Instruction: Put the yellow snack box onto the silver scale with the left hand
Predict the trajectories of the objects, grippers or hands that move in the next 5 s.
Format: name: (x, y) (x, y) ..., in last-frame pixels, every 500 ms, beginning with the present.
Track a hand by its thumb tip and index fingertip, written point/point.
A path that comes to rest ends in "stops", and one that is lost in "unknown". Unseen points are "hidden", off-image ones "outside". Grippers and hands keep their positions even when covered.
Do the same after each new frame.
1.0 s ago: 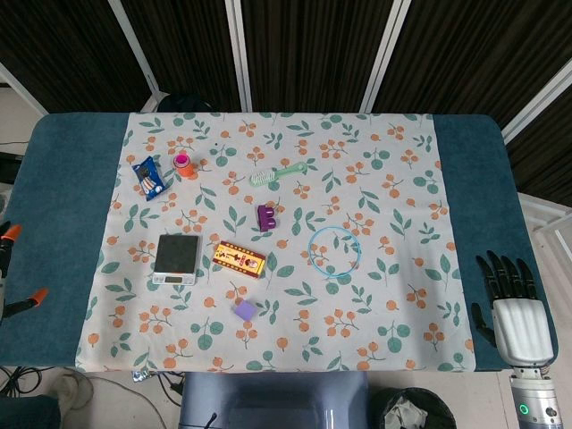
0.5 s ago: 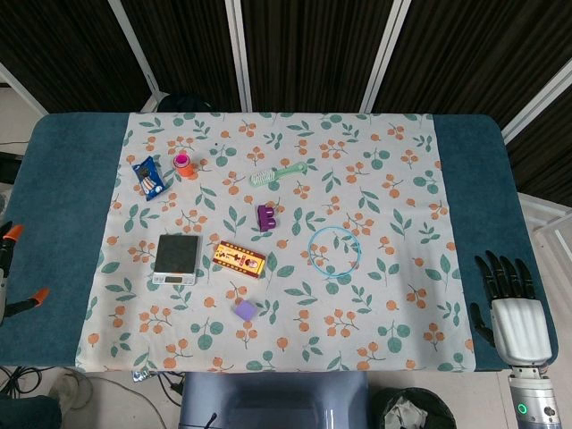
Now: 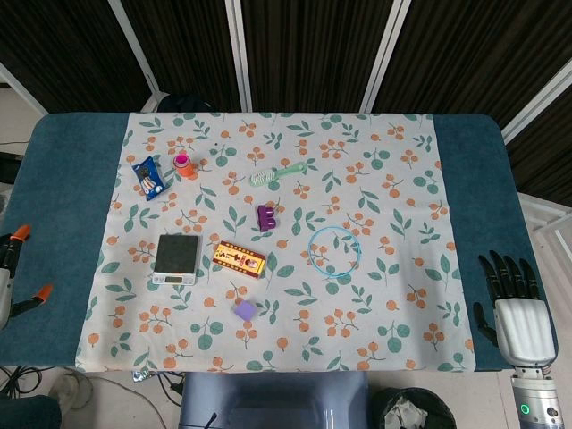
left hand: (50, 286)/(28, 226) (75, 285)/(84, 242) (119, 301)/(140, 267) (133, 309)/(153, 279) (134, 307)/(155, 277) (135, 305)/(155, 274) (135, 304)/(155, 273) (135, 305)/(156, 274) (141, 301)/(161, 267) (170, 291)/(195, 242) (193, 277)/(223, 223)

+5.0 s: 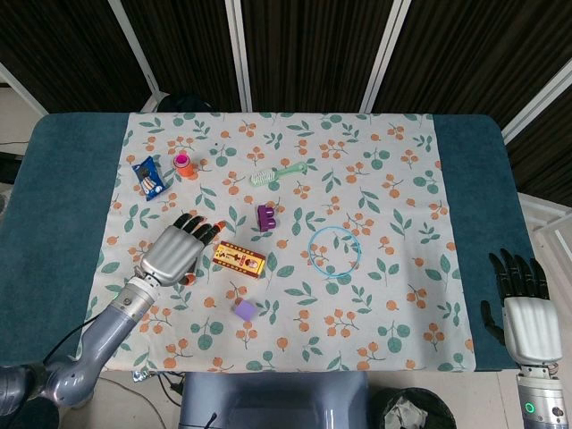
yellow snack box: (239, 259) (239, 259) (239, 259) (239, 259) (239, 259) (237, 256) (211, 245) (186, 242) (177, 247) (174, 250) (173, 251)
left hand: (193, 277)/(223, 223) (213, 278)/(238, 229) (224, 276)/(246, 232) (228, 276)/(248, 238) (229, 272)/(251, 242) (228, 269)/(249, 240) (205, 259)/(223, 228) (181, 256)/(197, 225) (171, 261)/(188, 229) (168, 267)/(186, 230) (169, 267)/(191, 217)

